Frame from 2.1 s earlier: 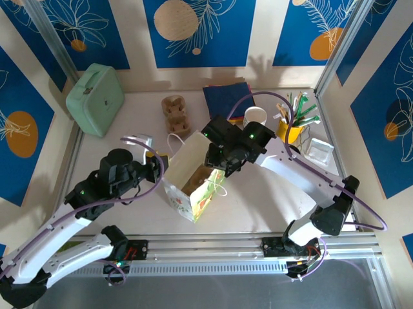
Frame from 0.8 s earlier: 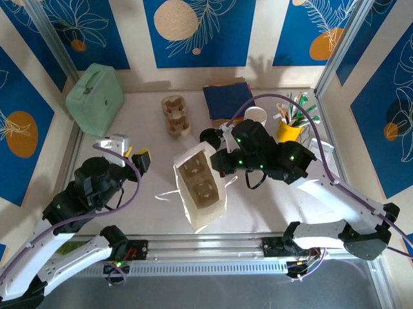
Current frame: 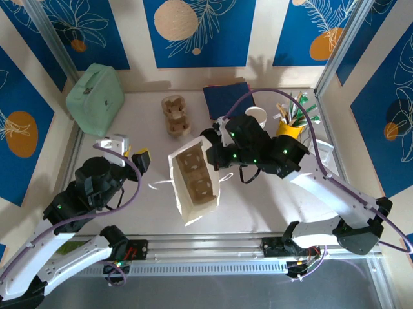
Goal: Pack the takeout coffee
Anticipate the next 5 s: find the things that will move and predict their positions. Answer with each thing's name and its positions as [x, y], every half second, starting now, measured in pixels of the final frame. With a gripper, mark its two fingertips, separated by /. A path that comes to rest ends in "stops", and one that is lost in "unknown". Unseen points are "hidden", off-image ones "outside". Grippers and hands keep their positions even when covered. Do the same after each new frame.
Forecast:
white paper bag with handles: [194, 180] [195, 172] [199, 168] [204, 167] [211, 166] stops
brown cardboard cup carrier: [195, 174] [195, 175] [203, 175] [207, 176] [210, 177] stops
robot's left gripper: [128, 147]/[144, 149] [128, 148]/[144, 150] [126, 148]/[142, 150] [125, 149]/[140, 150] [125, 149]/[140, 151] [126, 149]/[142, 151] [126, 148]/[145, 149] [132, 150]/[151, 152] [137, 149]/[154, 152] stops
robot's right gripper: [214, 147]/[214, 147] [217, 141]/[217, 141] [220, 138]/[220, 138] [225, 139]/[225, 139] [229, 137]/[230, 138] [232, 135]/[242, 138] [256, 126]/[275, 131] [278, 137]/[305, 146] [290, 147]/[316, 157] [304, 146]/[327, 161] [297, 148]/[319, 163]

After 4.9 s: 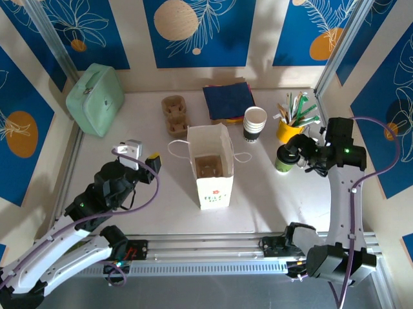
green coffee cup with black lid: [286, 158] [286, 158] [286, 158] [286, 158] [286, 158] [286, 158] [286, 158] [284, 161] [278, 159] [270, 154] [263, 136]
robot's right gripper: [300, 148]/[321, 164] [288, 150]/[312, 161] [288, 148]/[313, 157] [288, 149]/[308, 155] [288, 150]/[308, 156] [288, 149]/[307, 155] [288, 150]/[307, 155] [286, 152]/[304, 156] [281, 149]/[299, 152] [271, 146]/[290, 147] [267, 127]/[288, 128]

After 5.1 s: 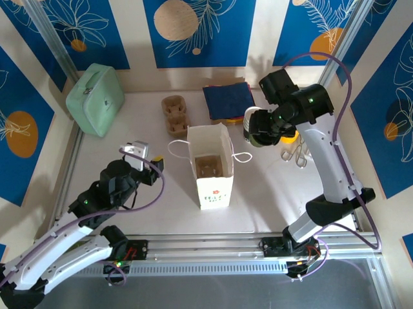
green coffee cup with black lid: [263, 134] [245, 122] [218, 143] [215, 155] [213, 165] [215, 169] [216, 172] [217, 175] [218, 178] stops
robot's left gripper: [142, 152]/[158, 156] [154, 152]/[169, 158] [161, 156]/[175, 162] [177, 164]/[189, 172] [194, 171]/[204, 182] [187, 171]/[198, 184] [183, 173]/[194, 186] stops
robot's right gripper: [265, 124]/[286, 126] [249, 112]/[270, 114] [219, 134]/[240, 132] [208, 145]/[229, 142] [210, 152]/[230, 149] [212, 157]/[232, 153] [210, 160]/[229, 154] [214, 166]/[232, 160] [217, 171]/[235, 164] stops

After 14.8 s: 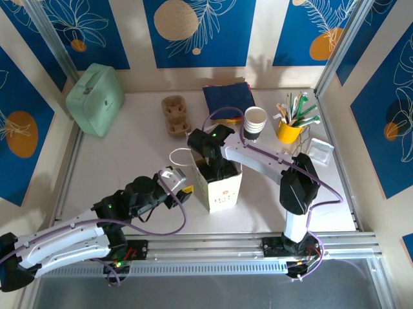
robot's left gripper: [179, 171]/[190, 184] [178, 170]/[190, 184] [177, 170]/[189, 183] [177, 169]/[189, 183] [177, 169]/[190, 183] [177, 169]/[190, 183] [177, 169]/[189, 182] [173, 164]/[187, 177] [160, 154]/[180, 168] [142, 139]/[169, 152] [122, 125]/[153, 133]
robot's right gripper: [213, 179]/[231, 173] [209, 178]/[232, 170] [209, 178]/[233, 169] [207, 172]/[231, 164] [206, 169]/[230, 161] [207, 165]/[229, 158] [205, 153]/[227, 147] [207, 138]/[231, 132] [211, 127]/[237, 123] [237, 108]/[263, 108] [277, 91]/[302, 98]

